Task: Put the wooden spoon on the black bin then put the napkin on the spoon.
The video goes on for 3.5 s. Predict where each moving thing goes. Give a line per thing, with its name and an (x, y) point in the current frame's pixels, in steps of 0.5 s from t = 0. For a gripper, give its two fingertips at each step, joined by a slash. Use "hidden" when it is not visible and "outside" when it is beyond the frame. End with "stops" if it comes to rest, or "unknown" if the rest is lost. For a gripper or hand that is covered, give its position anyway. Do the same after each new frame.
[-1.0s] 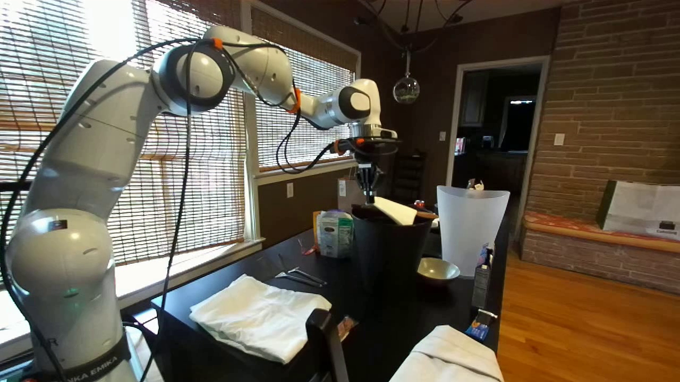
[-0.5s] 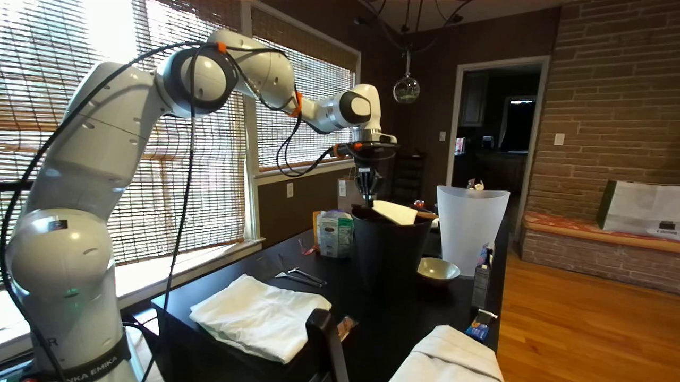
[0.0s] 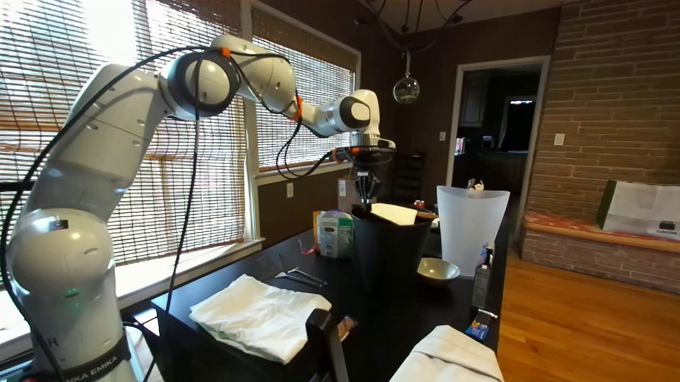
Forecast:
gripper: (369, 211)/(369, 211) (368, 210)/(367, 210) (370, 212)/(365, 211) (372, 209)/(361, 207) (374, 204)/(360, 201) (382, 191)/(364, 189) (389, 171)/(368, 170) (389, 157)/(367, 156)

